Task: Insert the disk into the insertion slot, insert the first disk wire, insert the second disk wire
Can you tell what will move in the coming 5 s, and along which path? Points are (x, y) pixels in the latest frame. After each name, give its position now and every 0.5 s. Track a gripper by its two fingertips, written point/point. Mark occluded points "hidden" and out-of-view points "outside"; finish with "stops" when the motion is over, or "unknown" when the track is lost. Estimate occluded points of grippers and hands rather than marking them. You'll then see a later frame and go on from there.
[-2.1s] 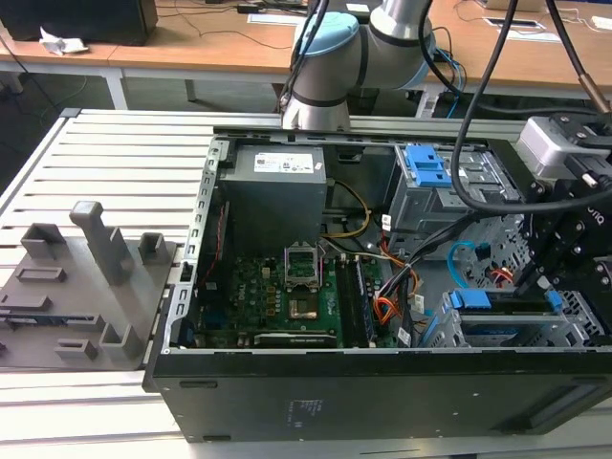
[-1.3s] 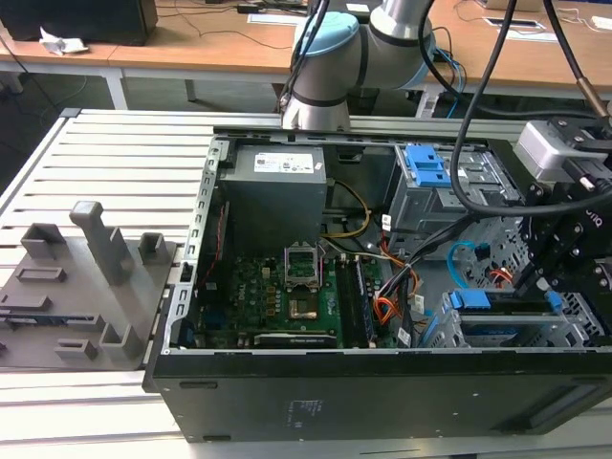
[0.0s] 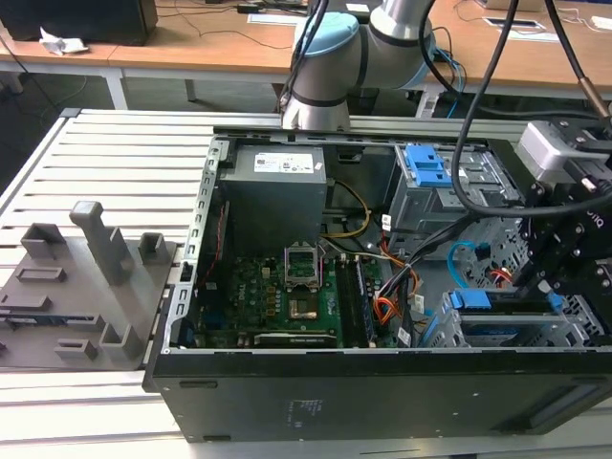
gripper: (522, 282)/(529, 293) (536, 265)/(543, 277) (551, 247)/(559, 259) (551, 247)/(559, 259) (551, 247)/(559, 259) (552, 247)/(559, 257) (556, 252)/(556, 252) (556, 251)/(556, 252) (544, 256)/(545, 257) (530, 268)/(531, 269) (524, 274)/(524, 274)

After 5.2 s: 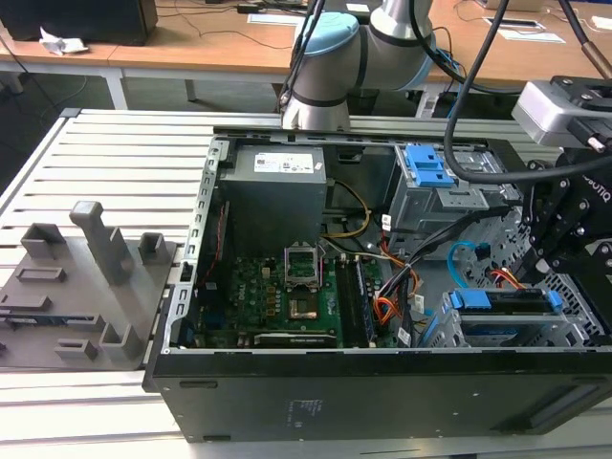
gripper: (524, 274)/(524, 274) (524, 274)/(524, 274) (524, 274)/(524, 274) (519, 266)/(529, 283) (508, 248)/(517, 264) (494, 239)/(503, 254) (475, 242)/(484, 257) (473, 243)/(482, 258) (476, 248)/(479, 253) (480, 248)/(483, 253) (491, 255)/(493, 259)

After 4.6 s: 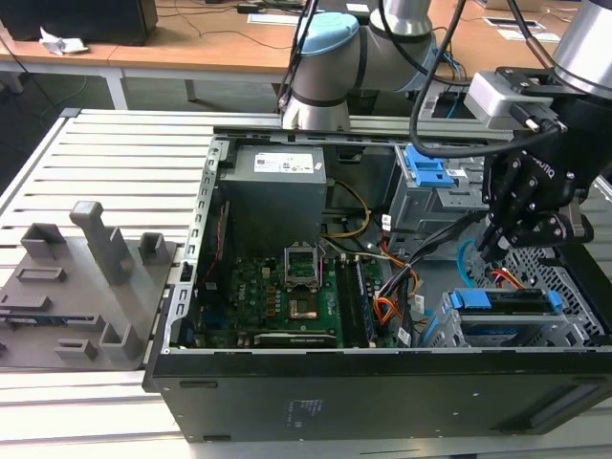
blue SATA data cable: (470, 259) (473, 263) (477, 268) (480, 269) (481, 270) stops
gripper: (486, 248)/(488, 253) (492, 258)/(495, 263) (502, 275)/(505, 280) (504, 278)/(507, 284) (504, 281)/(506, 286) (504, 282)/(506, 287) stops

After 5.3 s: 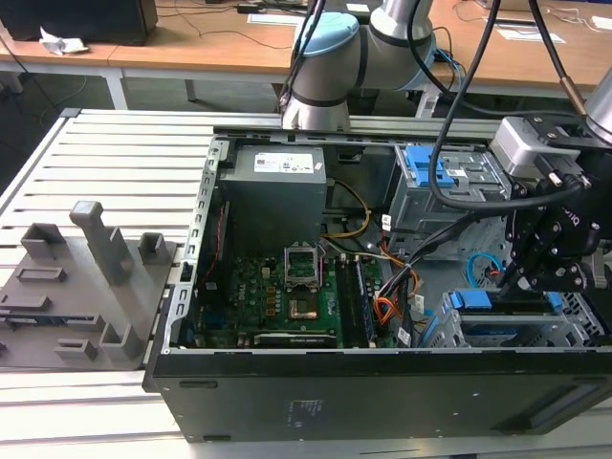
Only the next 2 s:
gripper: (506, 286)/(509, 291) (510, 276)/(515, 287) (522, 255)/(528, 265) (528, 253)/(529, 254) (528, 253)/(529, 254)

